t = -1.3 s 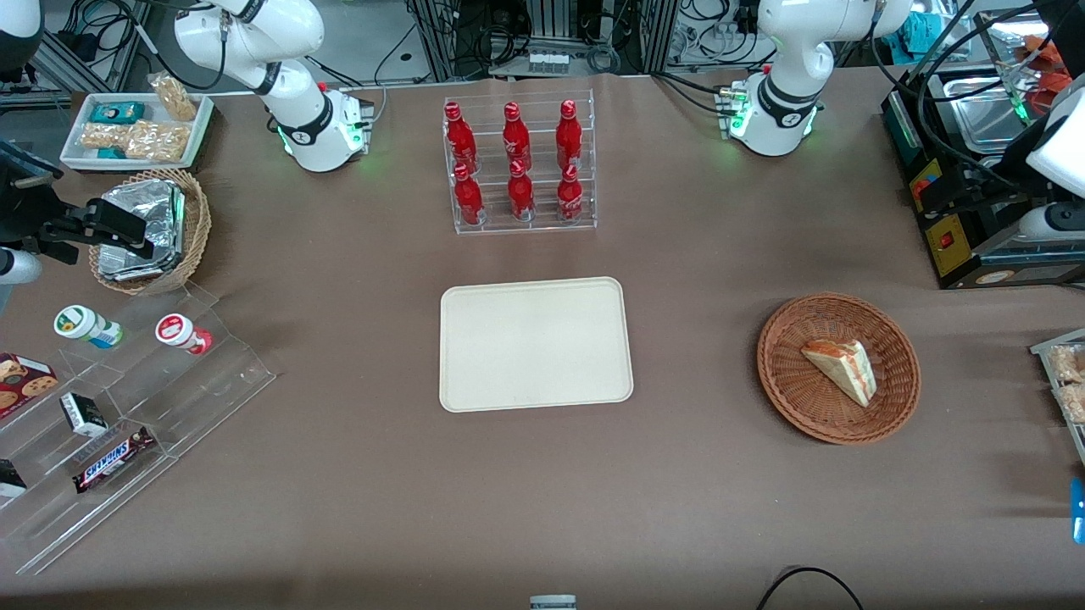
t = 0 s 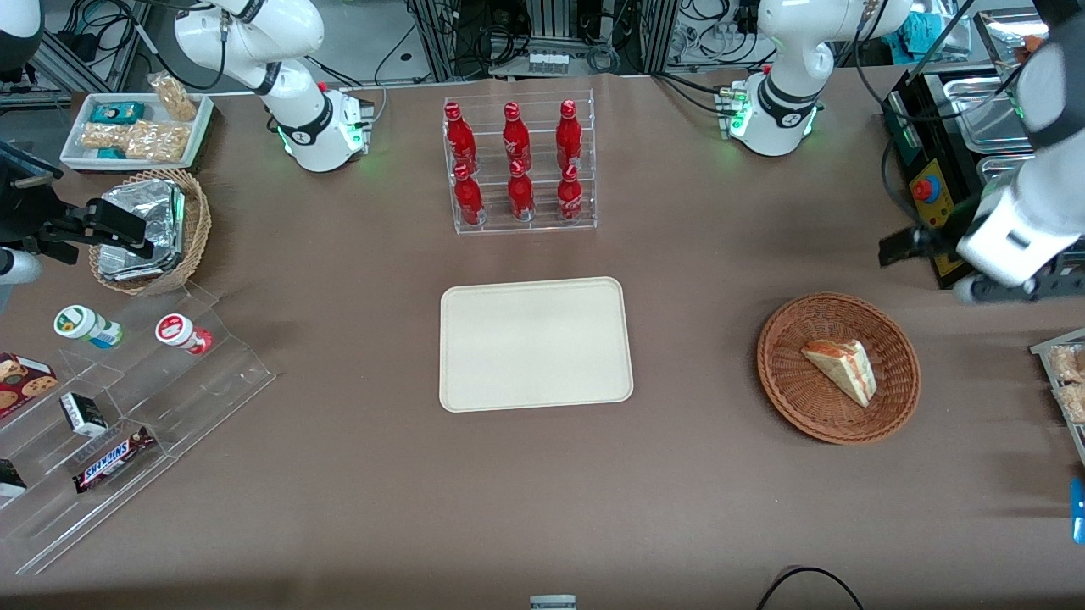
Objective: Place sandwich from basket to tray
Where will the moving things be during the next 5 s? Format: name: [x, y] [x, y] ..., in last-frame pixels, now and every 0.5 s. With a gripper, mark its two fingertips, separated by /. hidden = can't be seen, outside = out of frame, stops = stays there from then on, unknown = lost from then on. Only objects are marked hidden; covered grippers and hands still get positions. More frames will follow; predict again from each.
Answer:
triangular sandwich: [843, 368] [843, 368] [843, 368] [842, 367] [819, 357] [774, 349] [642, 349] [601, 351] [560, 353] [540, 353] [540, 352]
gripper: [884, 260]/[946, 256] [868, 326]/[918, 315] [859, 360]/[890, 329] [842, 369]/[862, 334] [834, 359]/[844, 346] [776, 332]/[783, 330] [637, 317]/[645, 316] [550, 316]/[557, 314] [536, 333]/[542, 331] [514, 336]/[546, 327] [580, 332]/[627, 311]

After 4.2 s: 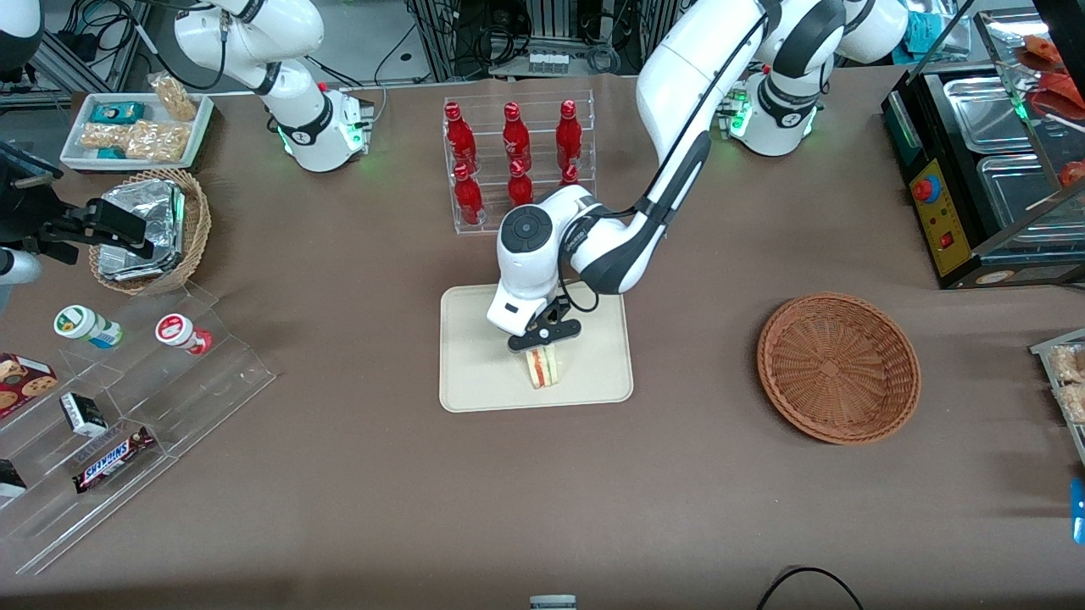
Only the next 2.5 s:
gripper: [526, 334]/[542, 330] [529, 325]/[576, 311] [635, 340]/[683, 320] [741, 304]/[797, 293] [789, 282]/[850, 281] [862, 242]/[928, 248]

